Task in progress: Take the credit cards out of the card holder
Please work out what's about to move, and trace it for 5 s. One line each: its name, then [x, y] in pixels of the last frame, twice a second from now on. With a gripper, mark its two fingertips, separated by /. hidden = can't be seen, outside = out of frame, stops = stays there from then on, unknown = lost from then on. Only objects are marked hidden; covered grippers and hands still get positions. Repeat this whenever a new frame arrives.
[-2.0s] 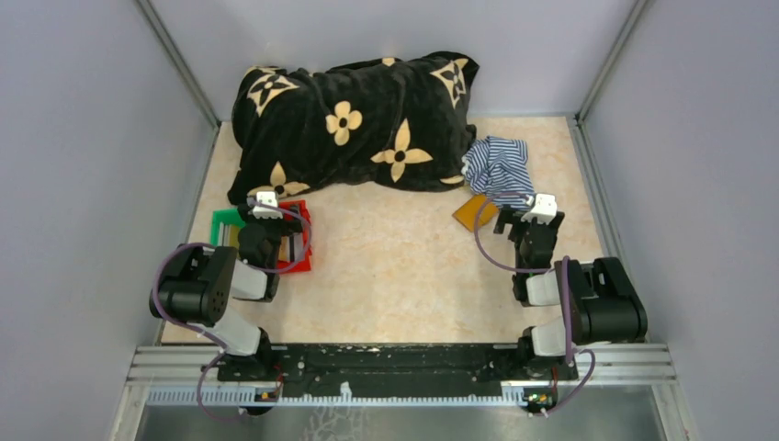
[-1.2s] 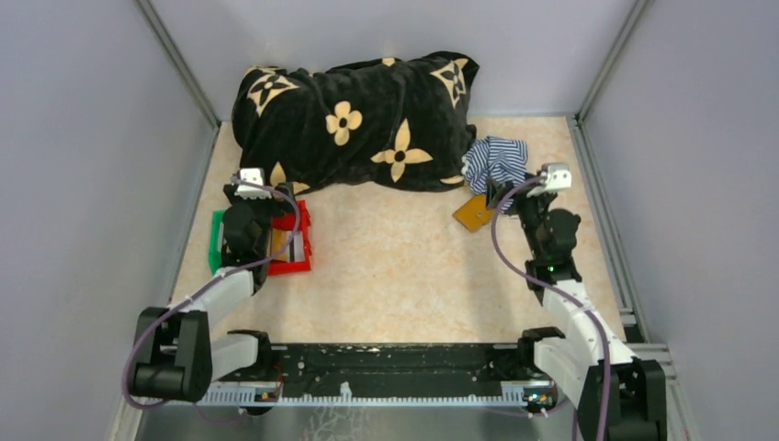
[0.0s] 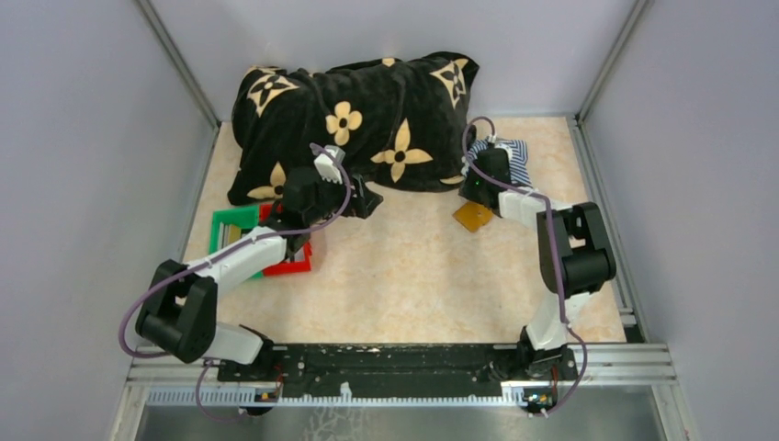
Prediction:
mustard yellow card holder: [475, 213] [468, 221] [465, 224] [461, 225] [438, 233] [414, 246] stops
robot's left gripper: [357, 191]/[381, 197] [370, 212]/[391, 211] [383, 215]/[405, 215] [383, 212]/[406, 214] [363, 206]/[388, 206] [376, 220]/[395, 219] [401, 234]/[412, 231] [407, 236]/[413, 235] stops
robot's right gripper: [463, 190]/[470, 193] [459, 199]/[466, 202] [459, 197]/[467, 199] [472, 213]/[475, 213] [439, 222]/[441, 222] [428, 227]/[428, 227] [434, 221]/[447, 220] [434, 234]/[443, 232] [420, 234]/[432, 231] [412, 237]/[424, 233] [420, 233]/[420, 233]

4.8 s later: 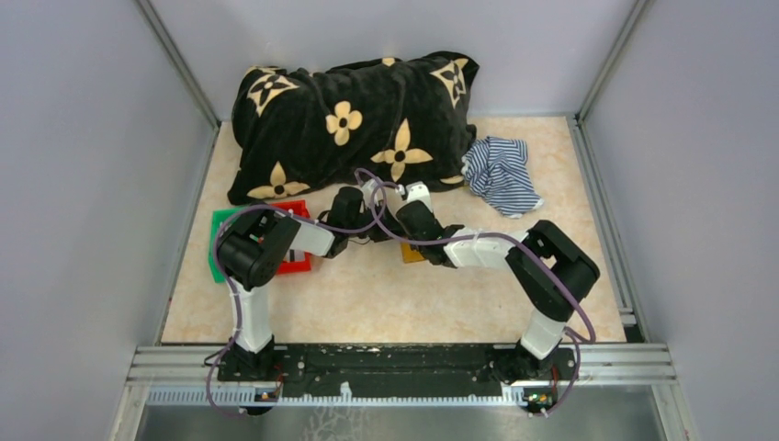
robot's right gripper: [419, 233]/[420, 233] [418, 234]/[427, 232] [418, 240]/[436, 235] [416, 240]/[433, 235] [419, 238]/[425, 237] [427, 236]/[427, 236] [441, 240]/[455, 241] [436, 224]/[454, 225] [416, 228]/[416, 228] [432, 244]/[432, 244] [430, 244]/[430, 244]

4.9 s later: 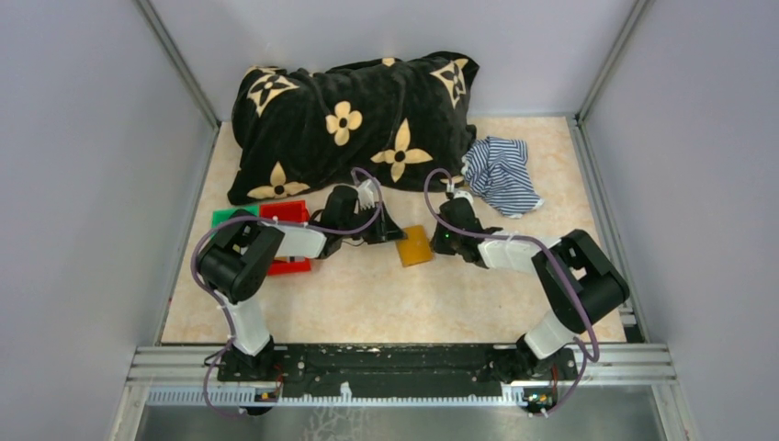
mustard yellow card holder: [414, 246] [409, 245] [404, 245] [401, 244] stops
red plastic bin: [286, 238] [286, 238] [286, 238] [286, 238] [286, 238] [286, 238] [286, 238] [286, 238] [287, 238] [293, 234] [315, 219]
green plastic bin: [236, 244] [236, 244] [236, 244] [236, 244] [236, 244] [236, 244] [236, 244] [236, 244] [237, 245] [244, 245] [268, 225]
robot's left gripper: [402, 236]/[407, 236] [389, 235]/[404, 233] [387, 245]/[403, 242] [381, 233]/[397, 233] [352, 231]/[376, 226] [341, 233]/[367, 228] [334, 252]/[359, 248] [306, 220]/[328, 213] [290, 230]/[305, 225] [308, 228]/[310, 228] [334, 214]/[335, 214]
robot's right gripper: [432, 244]/[432, 244] [424, 242]/[424, 242] [418, 243]/[418, 243] [406, 237]/[406, 237] [383, 241]/[383, 241] [379, 253]/[379, 253] [380, 254]/[380, 254] [388, 246]/[388, 246] stops

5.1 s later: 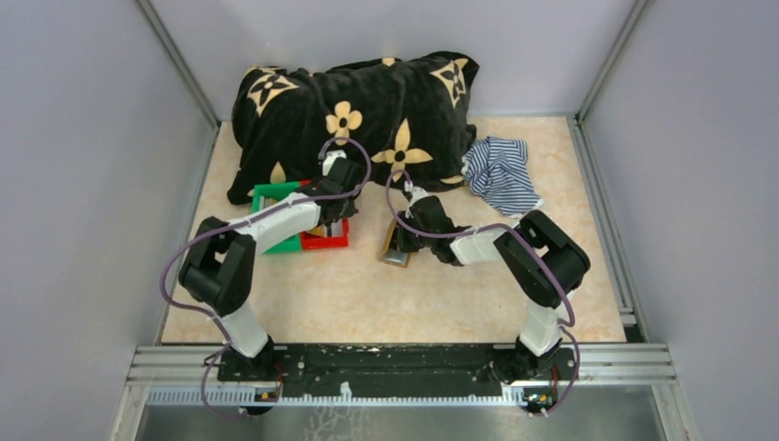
mustard yellow card holder: [397, 247] [397, 247] [402, 245] [403, 245] [403, 245] [403, 245] [403, 245] [404, 245] [414, 246] [420, 246] [422, 246]
robot's left gripper: [345, 209]/[346, 209] [347, 207]/[371, 203] [345, 187]/[370, 183] [401, 225]/[419, 230] [401, 234]/[406, 236] [389, 232]/[393, 232] [392, 241]/[397, 242] [382, 240]/[387, 241] [370, 243]/[378, 244] [369, 243]/[388, 245] [376, 240]/[394, 241]
robot's right gripper: [388, 243]/[388, 243] [388, 243]/[388, 243] [392, 242]/[392, 242] [394, 243]/[394, 243] [394, 243]/[394, 243] [393, 243]/[393, 243] [393, 243]/[393, 243] [392, 243]/[392, 243] [402, 244]/[402, 244] [424, 245]/[424, 245] [436, 253]/[436, 253]

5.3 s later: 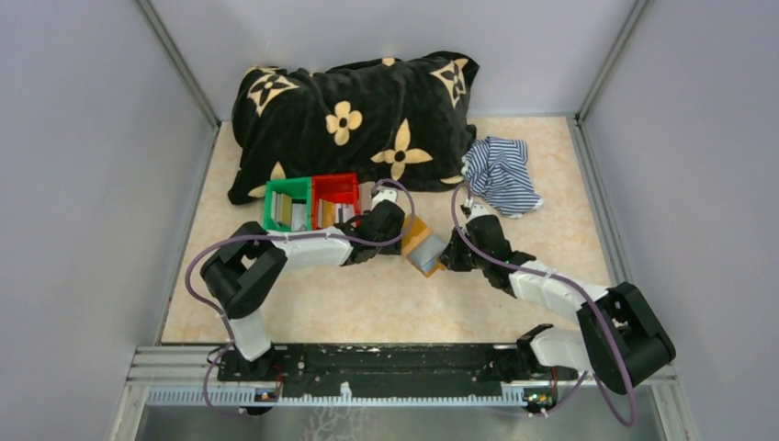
mustard yellow card holder: [422, 246] [422, 245] [422, 245] [421, 244] [417, 244] [406, 248] [408, 250] [407, 251] [403, 252] stops
robot's left gripper: [382, 240]/[398, 242] [387, 228]/[405, 231] [419, 221]/[438, 230] [408, 243]/[420, 248] [404, 244]/[415, 247] [402, 257]/[412, 258] [403, 258]/[413, 259] [403, 258]/[413, 259] [403, 259]/[413, 260] [400, 256]/[410, 257] [382, 259]/[392, 261]
robot's right gripper: [440, 258]/[440, 258] [442, 262]/[442, 262] [443, 267]/[443, 267] [443, 267]/[443, 267] [438, 263]/[438, 263] [432, 241]/[432, 241] [437, 228]/[437, 228] [434, 246]/[434, 246] [425, 250]/[425, 250] [421, 252]/[421, 252] [419, 250]/[419, 250]

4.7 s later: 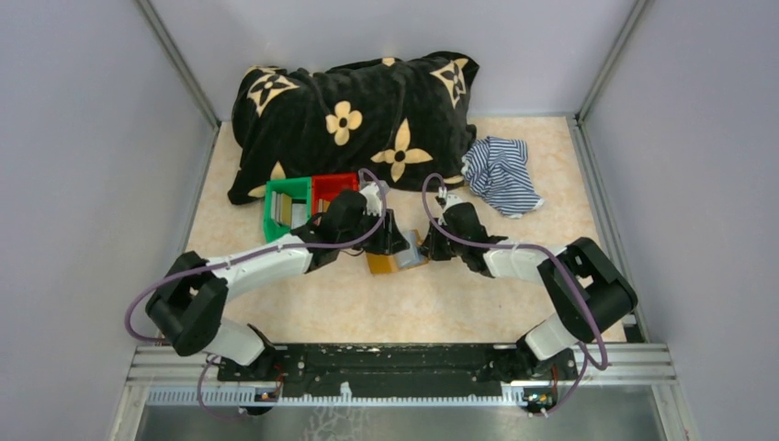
robot's left gripper: [399, 244]/[409, 245] [369, 275]/[380, 276] [369, 269]/[380, 270] [373, 266]/[384, 267] [363, 274]/[373, 275] [357, 264]/[367, 265] [373, 266]/[382, 267] stops
robot's right gripper: [419, 250]/[419, 250] [419, 251]/[419, 251] [416, 249]/[416, 249] [403, 245]/[403, 245] [395, 257]/[395, 257] [394, 255]/[394, 255] [410, 241]/[410, 241] [428, 251]/[428, 251] [432, 249]/[432, 249] [425, 249]/[425, 249] [414, 244]/[414, 244]

